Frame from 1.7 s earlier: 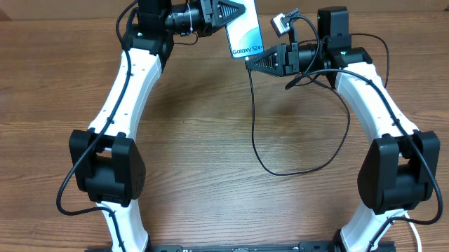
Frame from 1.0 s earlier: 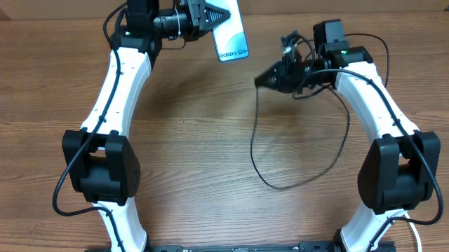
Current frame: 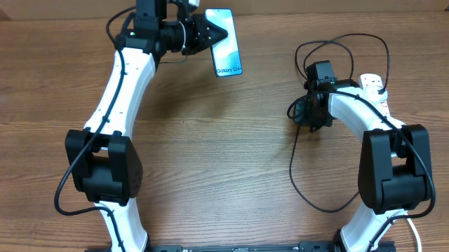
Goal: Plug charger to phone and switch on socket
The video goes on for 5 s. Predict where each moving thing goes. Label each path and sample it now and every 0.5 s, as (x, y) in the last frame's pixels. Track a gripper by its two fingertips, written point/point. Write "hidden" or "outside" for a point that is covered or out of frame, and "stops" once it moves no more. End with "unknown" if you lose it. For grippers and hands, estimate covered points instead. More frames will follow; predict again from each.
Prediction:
Galaxy S24+ smartphone: (224, 42) (226, 43) (225, 40) (230, 31) (247, 31) (255, 33) (258, 34) (256, 34) (256, 34) (255, 31) (258, 34)
black charging cable: (335, 118) (335, 118) (334, 116) (328, 111) (322, 105) stops
robot's left gripper: (226, 34)/(226, 34) (228, 35)/(228, 35) (227, 35)/(228, 34) (229, 17)/(230, 17) (252, 20)/(252, 20) (259, 23)/(260, 23) stops
robot's right gripper: (300, 121)/(306, 121) (300, 124)/(306, 125) (299, 126)/(299, 126) (263, 105)/(263, 105) (260, 91)/(260, 91) (258, 88)/(258, 88) (257, 87)/(257, 87) (257, 86)/(257, 86) (257, 86)/(257, 86) (257, 83)/(257, 83) (259, 70)/(257, 69)

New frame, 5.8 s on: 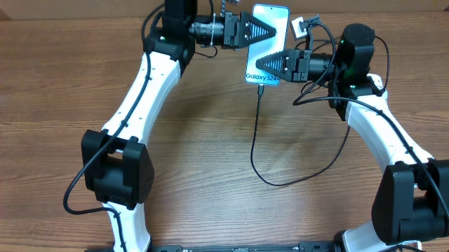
Galaxy S24+ smartphone: (267, 45) (271, 84) (268, 108) (257, 111) stops
black charging cable: (319, 106) (321, 117) (326, 122) stops
robot's left gripper: (265, 35)/(272, 30) (210, 30)/(222, 14) (191, 25)/(210, 8) (183, 23)/(204, 5) stops
robot's right gripper: (259, 63)/(259, 63) (267, 101)/(267, 101) (264, 123)/(269, 124) (275, 110)/(293, 112) (373, 78)/(406, 95) (409, 92)/(438, 115) (391, 105)/(416, 128) (386, 105)/(409, 128) (382, 107)/(405, 130) (374, 98)/(405, 113) (375, 92)/(407, 106)

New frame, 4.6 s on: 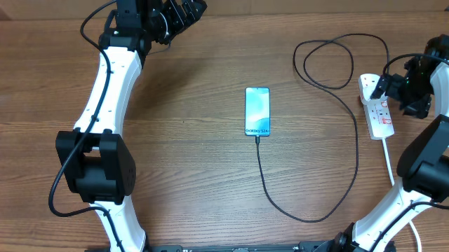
robot's left gripper: (183, 23)/(204, 5) (182, 23)/(203, 5) (168, 34)/(201, 23) (161, 92)/(192, 87) (136, 141)/(166, 136) (115, 153)/(147, 144) stops
robot's right gripper: (373, 98)/(404, 112) (376, 91)/(407, 105) (376, 91)/(407, 105) (376, 91)/(407, 104) (376, 91)/(407, 105) (376, 91)/(407, 105) (376, 91)/(407, 105) (376, 91)/(407, 105) (398, 59)/(438, 72) (390, 55)/(433, 64) (312, 118)/(343, 118)

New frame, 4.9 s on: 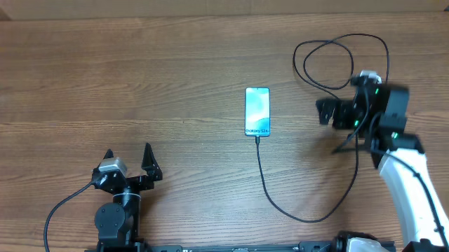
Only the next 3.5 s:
robot's right gripper: (319, 103)/(351, 104) (297, 154)/(324, 150) (302, 156)/(331, 150) (316, 146)/(353, 138) stops

